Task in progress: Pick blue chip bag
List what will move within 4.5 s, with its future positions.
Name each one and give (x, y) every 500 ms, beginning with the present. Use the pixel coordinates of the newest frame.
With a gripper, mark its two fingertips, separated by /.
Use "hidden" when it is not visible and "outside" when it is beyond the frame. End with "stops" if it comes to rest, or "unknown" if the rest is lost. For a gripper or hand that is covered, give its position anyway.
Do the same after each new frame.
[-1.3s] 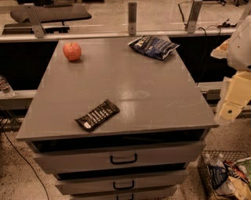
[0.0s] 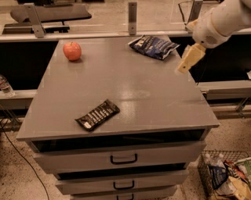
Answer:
blue chip bag: (153, 47) (153, 47) (153, 47) (153, 47) (153, 47) (152, 47) (151, 47) (148, 45) (145, 41) (129, 33)
robot gripper: (178, 73)/(180, 62) (171, 61)/(172, 52) (169, 57)/(170, 49) (155, 57)/(159, 46) (140, 58)/(148, 44) (142, 57)/(149, 44) (144, 57)/(151, 44) (147, 52)/(150, 44) (147, 43)/(148, 39) (133, 35)/(134, 31)

